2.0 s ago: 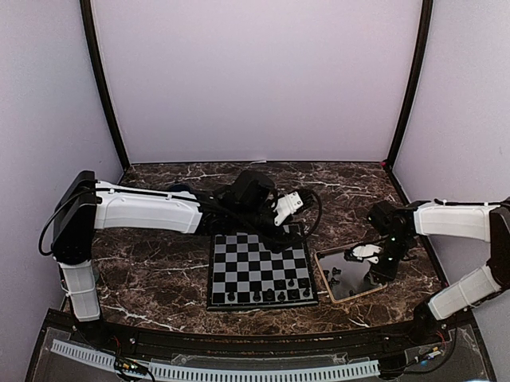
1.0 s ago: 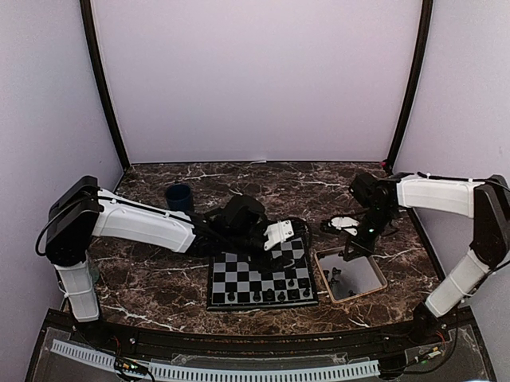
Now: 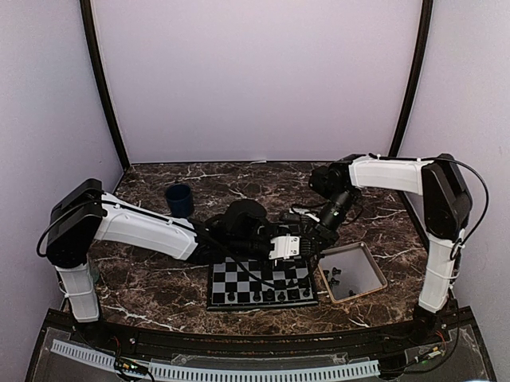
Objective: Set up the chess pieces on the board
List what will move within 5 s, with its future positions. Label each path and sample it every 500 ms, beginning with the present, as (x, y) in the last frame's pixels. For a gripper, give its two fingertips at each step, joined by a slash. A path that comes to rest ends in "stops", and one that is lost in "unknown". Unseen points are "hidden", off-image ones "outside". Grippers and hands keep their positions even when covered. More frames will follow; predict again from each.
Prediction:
black chess rook: (308, 253) (308, 252) (308, 252) (311, 246) (317, 241) (330, 242) (336, 243) stops
robot's left gripper: (299, 242)/(299, 264) (299, 246)/(299, 262) (299, 251)/(299, 260) (297, 251)/(298, 258) (286, 241)/(289, 247) (283, 231)/(289, 239) (279, 227)/(287, 236) (281, 230)/(288, 240) (279, 233)/(287, 243) stops
robot's right gripper: (304, 258)/(304, 257) (303, 261)/(303, 259) (303, 261)/(302, 260) (303, 261)/(303, 258) (316, 227)/(316, 222) (312, 226)/(316, 221) (329, 230)/(335, 223) (341, 235)/(343, 227) (338, 242)/(338, 234) (339, 245)/(339, 238) (338, 247)/(338, 240)

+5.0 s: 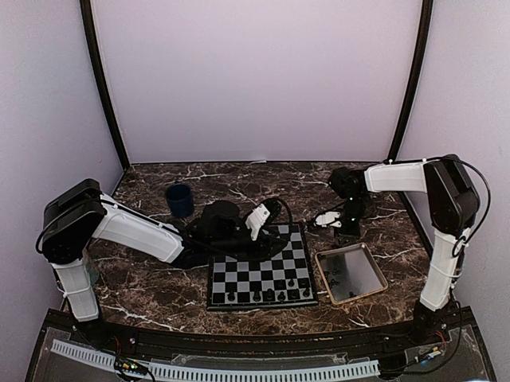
black chess rook: (338, 242) (338, 242) (316, 224) (293, 225) (287, 227) (285, 229) (285, 230) (277, 233) (248, 241) (217, 271) (214, 295)
robot's left gripper: (279, 234)/(286, 244) (278, 234)/(286, 244) (271, 226)/(279, 234) (266, 219)/(275, 222) (274, 230)/(280, 232) (277, 231)/(282, 232) (279, 231)/(282, 232) (274, 233)/(277, 234) (247, 233)/(251, 235) (213, 270)/(217, 274) (212, 291)/(215, 295)
robot's right gripper: (338, 247)/(338, 240) (337, 245)/(337, 241) (319, 226)/(319, 222) (293, 228)/(294, 225) (287, 231)/(287, 229) (285, 234)/(286, 232) (284, 236)/(285, 234) (291, 239)/(292, 231) (326, 207)/(342, 187) (331, 203)/(349, 187) (327, 207)/(342, 190)

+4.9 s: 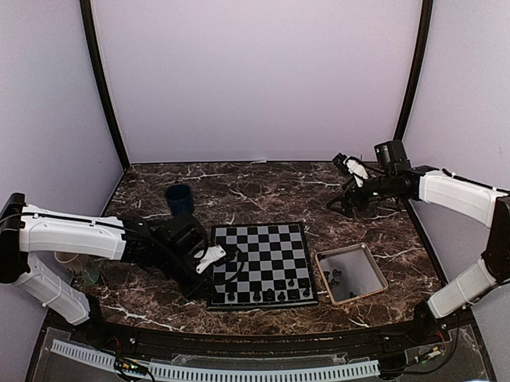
robot's left gripper: (212, 291)/(215, 295) (216, 290)/(219, 295) (216, 293)/(219, 298) (214, 295)/(218, 300) (210, 281)/(215, 289) (206, 208)/(233, 226) (219, 198)/(245, 217) (221, 194)/(246, 215) (221, 192)/(244, 214) (224, 195)/(245, 217) (226, 196)/(246, 218)
robot's right gripper: (328, 206)/(343, 188) (326, 211)/(340, 193) (324, 214)/(338, 197) (322, 220)/(335, 202) (323, 212)/(338, 195) (336, 220)/(343, 207) (347, 257)/(351, 247) (336, 263)/(336, 252) (330, 274)/(327, 265) (330, 279)/(327, 270) (330, 280)/(327, 273)

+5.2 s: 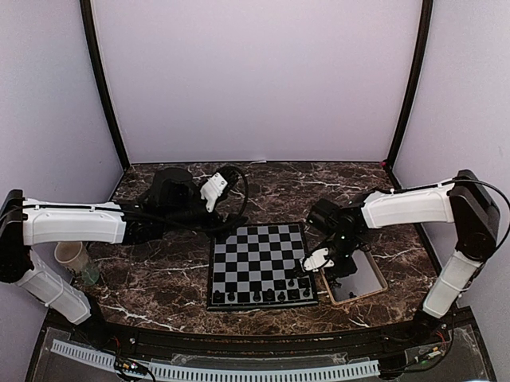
black chess bishop: (335, 284) (335, 285) (334, 283) (334, 281) (334, 281) (336, 284) (337, 287) (338, 288) (333, 275) (310, 239) (290, 228)
robot's left gripper: (227, 197)/(247, 219) (229, 198)/(248, 220) (229, 199)/(248, 221) (229, 200)/(248, 222) (230, 200)/(248, 223) (230, 201)/(248, 223) (231, 201)/(248, 223) (231, 202)/(249, 224) (233, 203)/(250, 221) (248, 198)/(260, 207) (269, 215)/(278, 220)
robot's right gripper: (331, 279)/(329, 273) (337, 278)/(336, 273) (338, 276)/(335, 264) (328, 279)/(323, 267) (332, 283)/(327, 274) (340, 286)/(334, 276) (343, 290)/(338, 281) (341, 292)/(338, 284) (340, 276)/(339, 270) (301, 230)/(302, 225) (290, 228)/(290, 224)

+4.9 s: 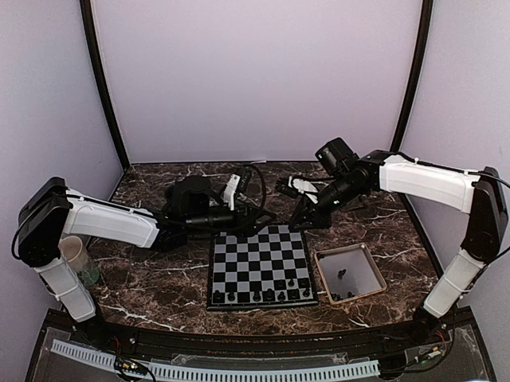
black chess bishop: (290, 228) (288, 228) (285, 228) (279, 230) (248, 255) (244, 280) (243, 294) stops
robot's left gripper: (265, 212)/(275, 217) (278, 218)/(285, 221) (284, 222)/(286, 223) (277, 224)/(279, 226) (244, 252)/(246, 255) (240, 278)/(241, 282) (243, 290)/(244, 293) (245, 293)/(246, 296) (243, 291)/(244, 296) (243, 290)/(244, 298) (242, 287)/(244, 299)
robot's right gripper: (290, 228)/(291, 224) (289, 228)/(290, 224) (289, 229)/(290, 224) (313, 236)/(315, 225) (323, 231)/(327, 221) stops

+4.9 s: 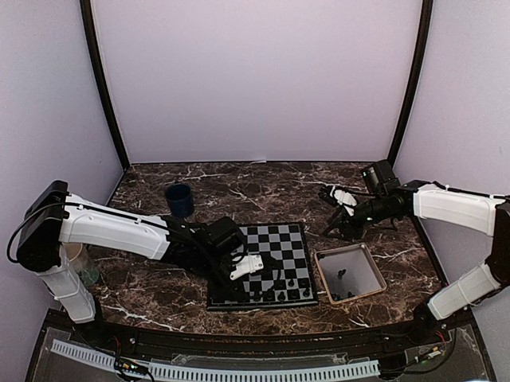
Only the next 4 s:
black chess pawn: (341, 273) (341, 273) (341, 273) (341, 273) (338, 272) (338, 265) (351, 264) (341, 264) (333, 265)
robot's left gripper: (242, 288)/(244, 299) (249, 260)/(253, 276) (266, 242)/(273, 258) (262, 244)/(270, 259) (262, 244)/(269, 259) (261, 245)/(269, 261) (261, 246)/(268, 261) stops
robot's right gripper: (324, 234)/(329, 223) (327, 221)/(331, 210) (342, 241)/(346, 232) (351, 276)/(353, 270) (340, 277)/(344, 271) (328, 266)/(332, 259) (333, 237)/(340, 220) (332, 257)/(341, 243) (335, 263)/(343, 248)

